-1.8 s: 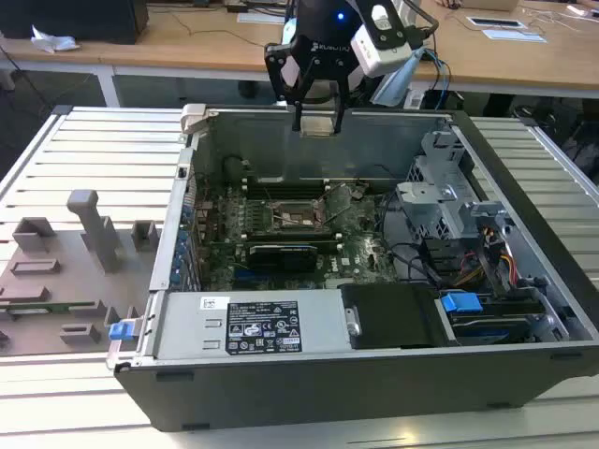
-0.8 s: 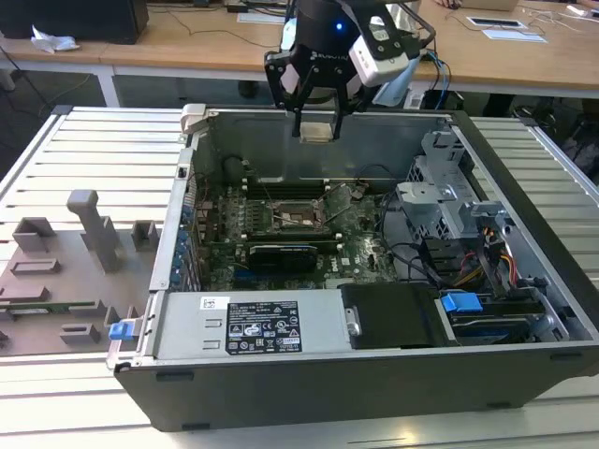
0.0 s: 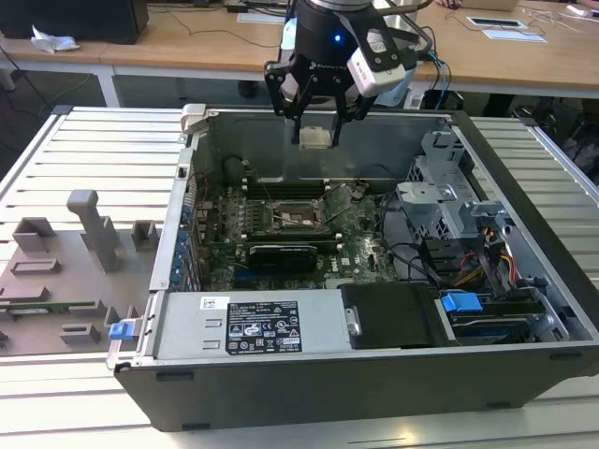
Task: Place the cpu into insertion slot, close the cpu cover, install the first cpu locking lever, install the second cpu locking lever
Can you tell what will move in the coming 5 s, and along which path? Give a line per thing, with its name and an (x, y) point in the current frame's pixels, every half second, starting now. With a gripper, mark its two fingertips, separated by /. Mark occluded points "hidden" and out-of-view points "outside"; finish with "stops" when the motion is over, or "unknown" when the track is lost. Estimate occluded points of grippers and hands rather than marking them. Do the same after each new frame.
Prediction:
silver square CPU: (315, 138) (315, 141) (315, 143) (314, 145) (314, 147) (314, 148) (314, 150) (314, 153) (313, 155) (313, 157) (313, 160)
gripper: (331, 143)/(298, 142) (330, 145)/(298, 143) (330, 147)/(298, 145) (330, 149)/(298, 147) (330, 150)/(298, 149) (329, 152)/(297, 151) (329, 154)/(297, 153) (329, 156)/(297, 155) (329, 158)/(297, 157) (328, 161)/(297, 159) (328, 163)/(297, 162)

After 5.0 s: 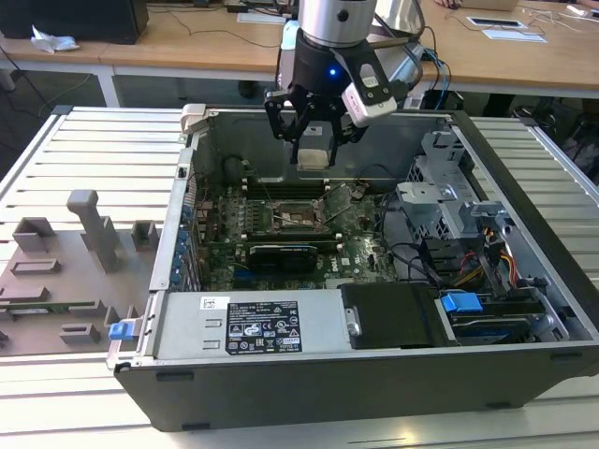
silver square CPU: (313, 160) (312, 162) (312, 165) (311, 169) (311, 174) (310, 177) (310, 181) (309, 184) (308, 187) (308, 190) (307, 192)
gripper: (328, 163)/(297, 162) (327, 165)/(297, 164) (327, 168)/(296, 167) (326, 172)/(296, 171) (326, 177)/(295, 176) (325, 180)/(295, 179) (325, 184)/(295, 183) (324, 187)/(295, 186) (322, 190)/(293, 189) (321, 194)/(292, 193) (320, 197)/(292, 196)

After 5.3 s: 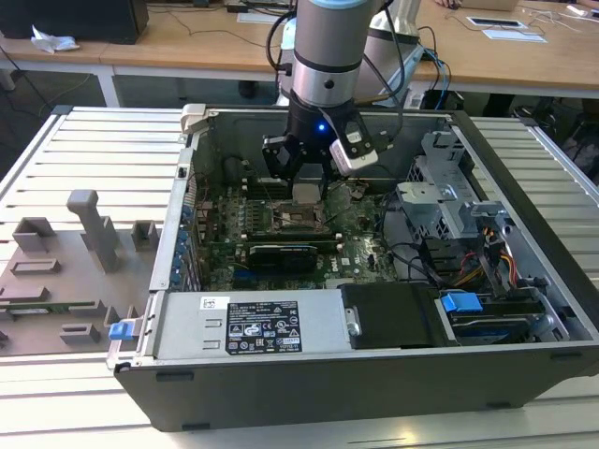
gripper: (320, 197)/(292, 196) (321, 198)/(292, 196) (322, 199)/(293, 196) (322, 200)/(294, 196) (322, 202)/(295, 195) (323, 203)/(296, 195) (323, 204)/(296, 195) (323, 205)/(297, 195) stops

